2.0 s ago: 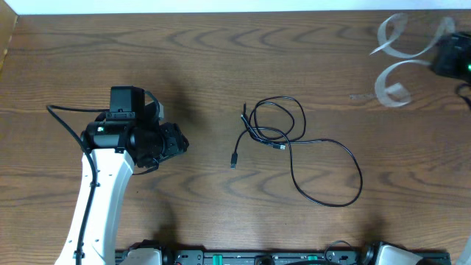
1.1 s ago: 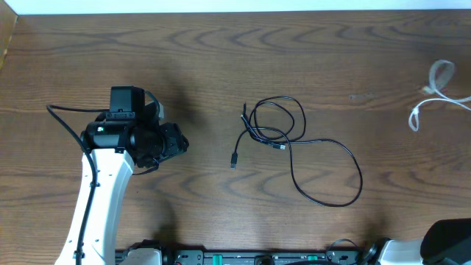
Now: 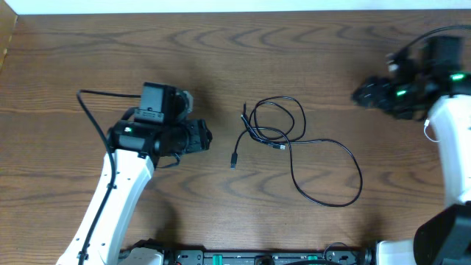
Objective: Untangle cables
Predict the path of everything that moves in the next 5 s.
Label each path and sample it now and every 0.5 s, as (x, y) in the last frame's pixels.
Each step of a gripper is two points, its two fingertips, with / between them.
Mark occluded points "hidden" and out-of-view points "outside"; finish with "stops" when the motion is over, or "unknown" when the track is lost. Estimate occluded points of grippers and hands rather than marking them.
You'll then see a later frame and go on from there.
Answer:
long black cable: (303, 162) (303, 162) (303, 164) (303, 165) (312, 147) (335, 99) (351, 117) (358, 142) (351, 147) (349, 146) (347, 144)
thin coiled black cable: (274, 121) (274, 121) (275, 121) (276, 122) (282, 117) (297, 105) (341, 102) (375, 102) stops
robot's right gripper: (350, 97)/(377, 105) (284, 148)/(303, 141) (283, 177)/(298, 170) (291, 199)/(306, 193) (296, 186)/(296, 186) (359, 30)/(359, 30) (448, 20)/(448, 20) outside (380, 77)/(386, 77) (384, 144)/(397, 150) (375, 158)/(386, 163)

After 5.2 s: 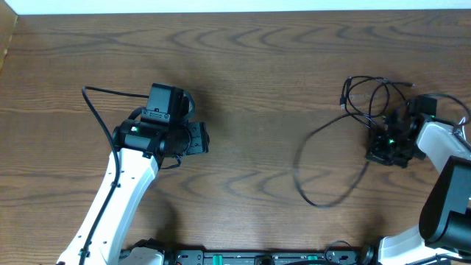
white cable: (449, 132) hidden hidden (449, 132) (445, 132) (445, 132) (445, 132) (445, 132) (445, 132) (446, 133) (455, 140)
long black cable: (346, 144) (338, 114) (337, 85) (386, 110) (394, 146) (394, 146) (394, 146) (394, 146) (406, 145) (433, 146) (442, 146)
thin coiled black cable: (375, 102) (366, 98) (355, 93) stops
robot's right gripper: (367, 156)/(367, 156) (326, 86)/(326, 86) (341, 46)/(341, 46) outside (445, 71)/outside (342, 97)/(362, 100) (328, 120)/(349, 121) (337, 142)/(342, 142) (354, 120)/(354, 120) outside outside

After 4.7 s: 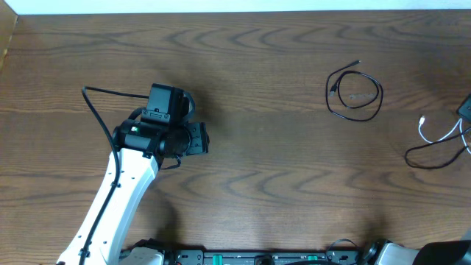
white cable: (446, 134) (461, 144) (450, 138) stops
long black cable: (439, 151) (444, 144) (433, 125) (431, 120) stops
thin coiled black cable: (354, 93) (354, 93) (354, 93) (354, 93) (348, 98) (335, 111) (321, 124) (314, 130) stops
robot's right gripper: outside outside outside (390, 83)/(426, 96) (347, 97)/(353, 96) (328, 104)/(328, 104) (288, 142)/(292, 141) (252, 180)/(261, 176) (299, 107)/(318, 107) (331, 133)/(359, 138) (338, 145)/(342, 146)

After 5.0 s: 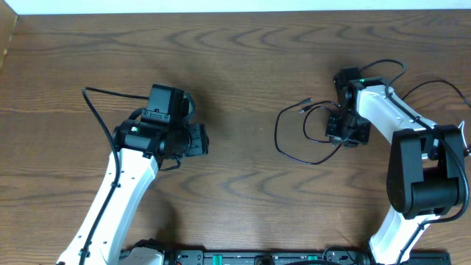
thin coiled black cable: (311, 132) (302, 137) (294, 138) (294, 138) (293, 136) (299, 127) (307, 121) (319, 127) (319, 128) (321, 133) (322, 138)
robot's right gripper: (338, 145)/(342, 146) (327, 149)/(327, 149) (318, 124)/(329, 124) (316, 134)/(330, 135) (322, 139)/(322, 139) (317, 130)/(317, 130) (336, 76)/(336, 76) (371, 88)/(390, 91) (330, 115)/(358, 119) (323, 131)/(347, 134) (348, 146)/(348, 146)

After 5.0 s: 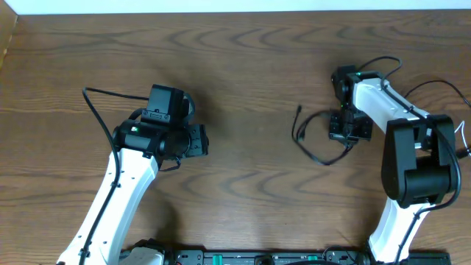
thin coiled black cable: (322, 138) (347, 151) (352, 150) (352, 150) (352, 150) (352, 150) (352, 150) (352, 150) (356, 151) (360, 154) (356, 155)
robot's right gripper: (348, 146)/(348, 146) (394, 143)/(394, 143) (392, 122)/(401, 127) (332, 142)/(345, 144) (333, 149)/(345, 150) (333, 143)/(351, 146) (332, 134)/(356, 137) (338, 145)/(353, 146) (344, 154)/(344, 154) (456, 118)/(456, 118) (379, 124)/(400, 133)

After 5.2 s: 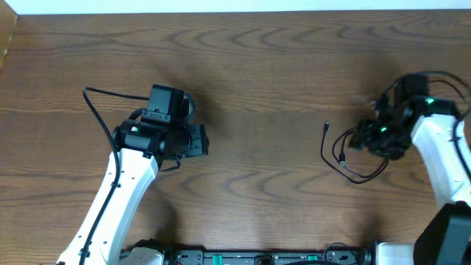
thin coiled black cable: (356, 155) (356, 155) (356, 155) (356, 155) (372, 153) (398, 150) (422, 154) (426, 153) stops
robot's left gripper: (186, 144)/(207, 142) (186, 144)/(207, 142) (186, 144)/(207, 142) (186, 144)/(207, 142) (186, 144)/(207, 142) (186, 145)/(207, 143) (186, 145)/(207, 143) (186, 144)/(207, 142) (188, 118)/(214, 116) (167, 166)/(194, 163) (159, 174)/(197, 173)
robot's right gripper: (351, 144)/(371, 150) (324, 159)/(340, 161) (326, 160)/(337, 162) (332, 160)/(338, 162) (335, 160)/(335, 160) (432, 115)/(432, 115) outside (427, 81)/(452, 99) (320, 110)/(354, 107) (321, 158)/(357, 160) (319, 163)/(356, 160)

